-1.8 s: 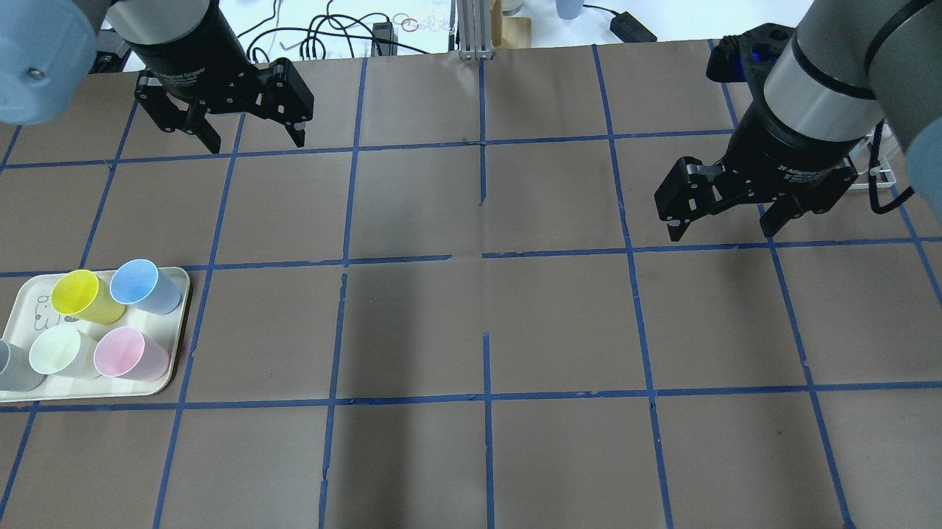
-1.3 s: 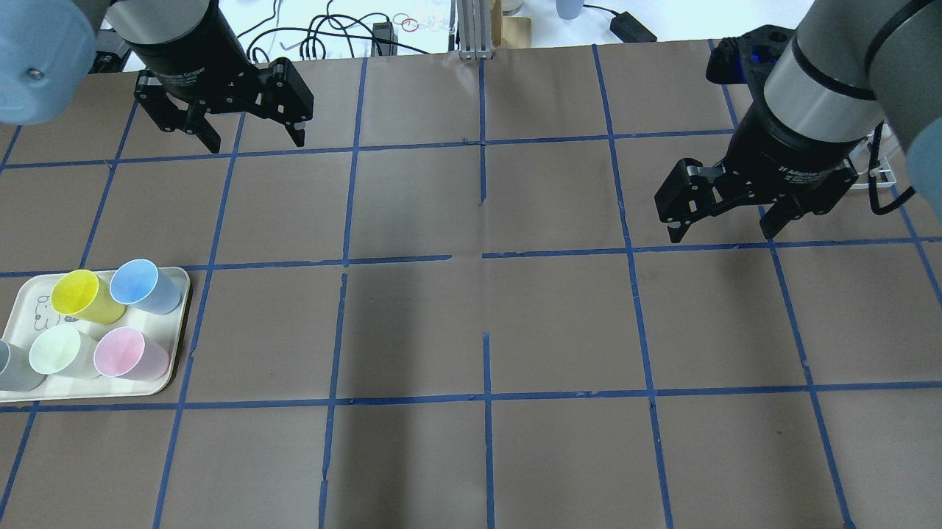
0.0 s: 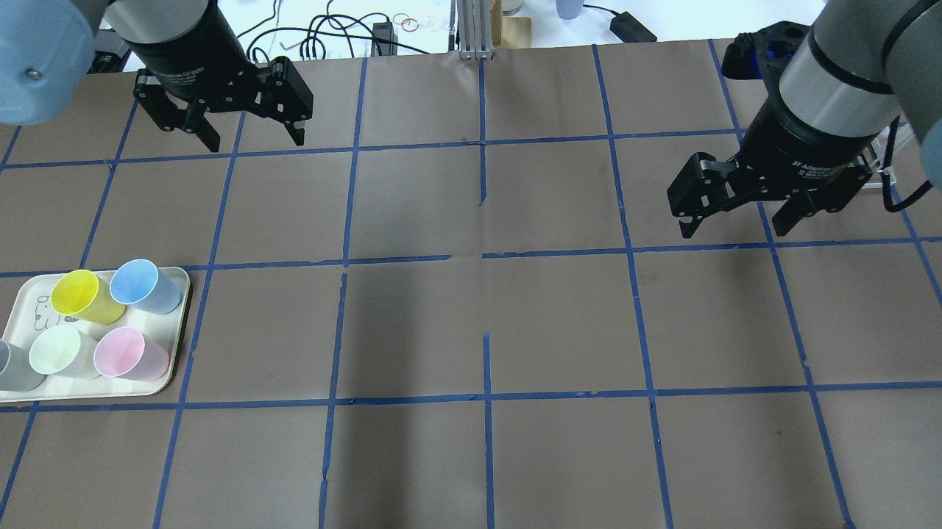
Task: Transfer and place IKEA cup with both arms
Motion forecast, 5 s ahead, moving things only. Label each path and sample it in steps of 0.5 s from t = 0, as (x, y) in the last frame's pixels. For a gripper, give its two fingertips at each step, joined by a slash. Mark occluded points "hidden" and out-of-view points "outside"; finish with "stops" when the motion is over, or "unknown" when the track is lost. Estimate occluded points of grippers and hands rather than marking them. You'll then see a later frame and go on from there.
robot's right gripper: (688, 230)/(774, 229) (727, 219)/(813, 222) (771, 197)/(854, 196) (814, 173)/(888, 165) (819, 153)/(884, 136) (822, 152)/(879, 130) (819, 149)/(871, 124) (812, 152)/(862, 129) (813, 152)/(864, 129) (810, 156)/(860, 134) (810, 156)/(856, 136)

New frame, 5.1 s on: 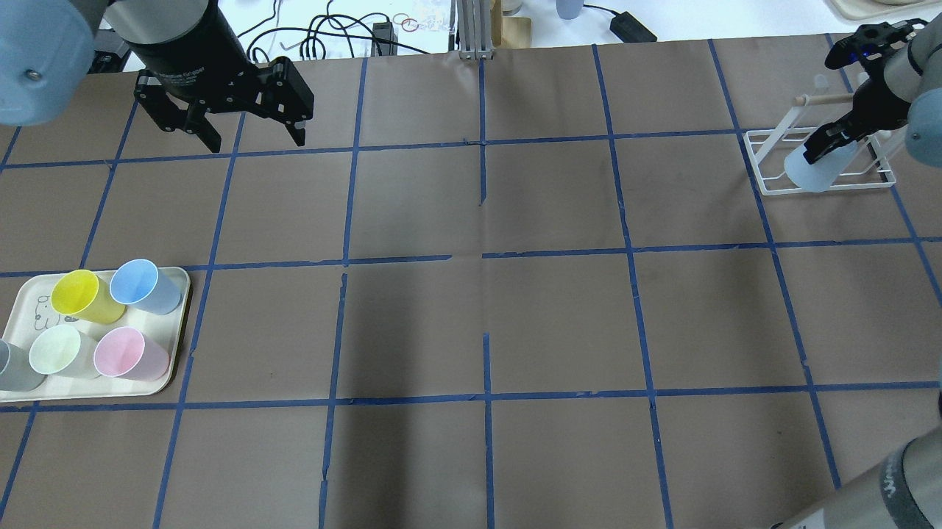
light blue cup: (818, 163) (825, 157) (835, 147) (853, 132) (855, 127) (761, 135) (648, 147) (544, 159) (503, 90) (499, 57) (466, 64)
robot's left gripper: (220, 147)/(298, 140) (221, 147)/(298, 140) (221, 146)/(298, 139) (219, 142)/(293, 131) (237, 139)/(303, 115) (273, 135)/(325, 94) (302, 125)/(338, 69) (342, 85)/(355, 10) (359, 42)/outside (377, 35)/outside (406, 45)/outside
robot's right gripper: (813, 155)/(853, 137) (819, 152)/(855, 137) (831, 136)/(868, 119) (848, 122)/(888, 103) (854, 115)/(896, 95) (759, 121)/(798, 103) (636, 139)/(679, 129) (531, 144)/(574, 150) (507, 51)/(535, 96) (511, 23)/(519, 82) (489, 27)/(493, 89)

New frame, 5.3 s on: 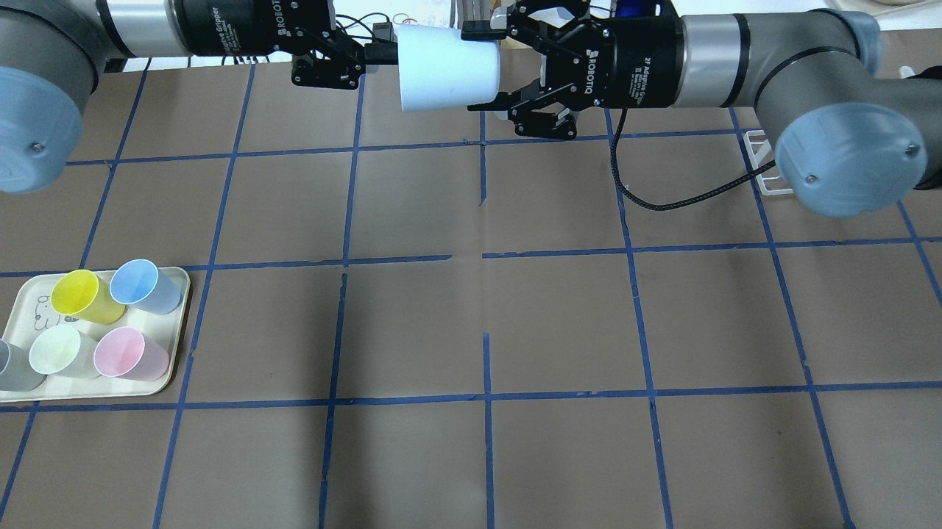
light blue cup: (447, 68) (434, 73) (427, 74) (429, 73) (431, 71) (429, 68) (419, 81) (318, 131) (172, 178) (60, 216) (12, 257)
robot's left gripper: (411, 50)/outside (419, 51)/outside (425, 64)/(429, 14) (421, 60)/(423, 18) (423, 43)/(424, 30) (421, 35)/(421, 33) (413, 49)/(413, 47) (329, 108)/(330, 106) (179, 169)/(180, 169) (60, 206)/(62, 206) outside
robot's right gripper: (462, 37)/(468, 99) (443, 45)/(450, 107) (440, 44)/(447, 106) (443, 43)/(451, 105) (444, 40)/(451, 103) (448, 35)/(454, 106) (503, 0)/(504, 92) (561, 17)/(567, 101) (591, 106)/(632, 166) (628, 189)/(701, 216) (689, 223)/(774, 223)

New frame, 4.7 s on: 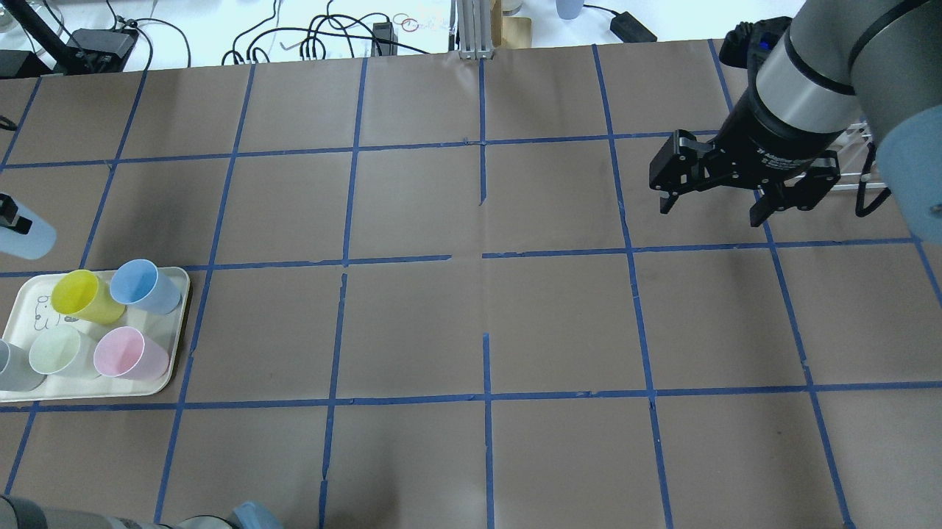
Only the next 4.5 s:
light blue cup: (19, 232) (6, 277) (18, 297) (29, 298) stops
robot's left gripper: (23, 226)/(24, 226) outside (15, 292)/(16, 292) (1, 288)/(23, 290) outside/(2, 279) outside/(13, 251) (55, 219)/(131, 209) (194, 197)/(270, 194) (230, 198)/(305, 196) (231, 198)/(305, 196)
robot's right gripper: (664, 206)/(745, 220) (694, 230)/(778, 226) (690, 234)/(774, 231) (677, 233)/(758, 231) stops

